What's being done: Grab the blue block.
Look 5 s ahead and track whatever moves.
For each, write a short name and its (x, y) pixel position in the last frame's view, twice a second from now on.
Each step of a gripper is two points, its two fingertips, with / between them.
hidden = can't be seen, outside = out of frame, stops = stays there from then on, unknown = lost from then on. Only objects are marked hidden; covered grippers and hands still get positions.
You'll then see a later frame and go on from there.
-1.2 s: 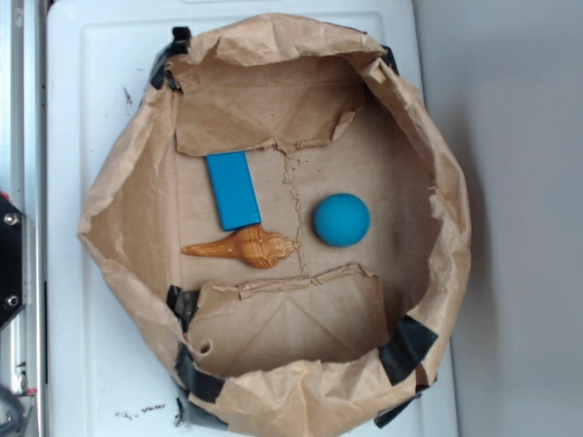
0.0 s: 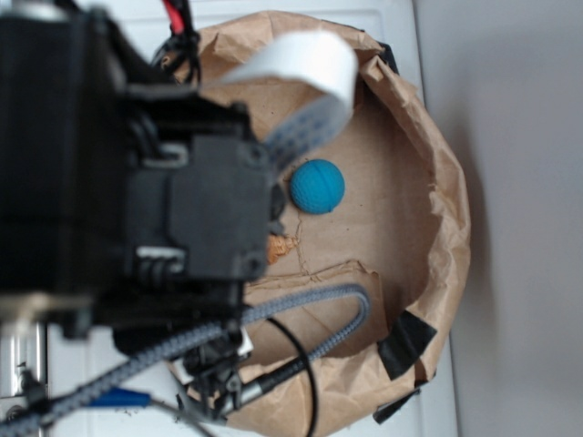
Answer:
blue dimpled ball: (317, 187) (327, 190) (327, 190) (327, 190) (328, 188) (332, 189) (335, 189) (322, 189) (304, 190) (309, 191) (312, 191)
black robot gripper: (187, 187)/(235, 328) (171, 175)/(231, 290) (191, 161)/(257, 251) (217, 152)/(287, 222) (220, 154)/(302, 209) (228, 157)/(317, 196) (239, 161)/(330, 193) (209, 158)/(296, 195) (184, 158)/(265, 198) (193, 171)/(276, 204) (201, 180)/(284, 209)

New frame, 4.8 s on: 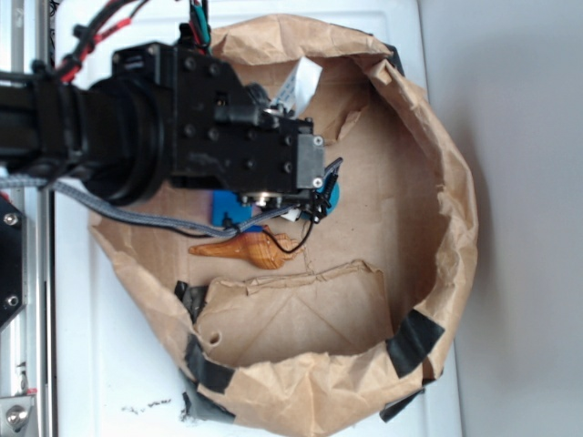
blue dimpled ball: (312, 191) (310, 190) (309, 189) (308, 176) (312, 168) stops
black robot gripper: (198, 178)/(282, 208) (203, 181)/(285, 209) (200, 178)/(280, 206) (200, 137)/(264, 173) (198, 95)/(259, 138) (201, 124)/(267, 167) (204, 152)/(275, 196) (205, 161)/(278, 205) (204, 157)/(276, 201) (213, 163)/(273, 199) (219, 167)/(271, 198)

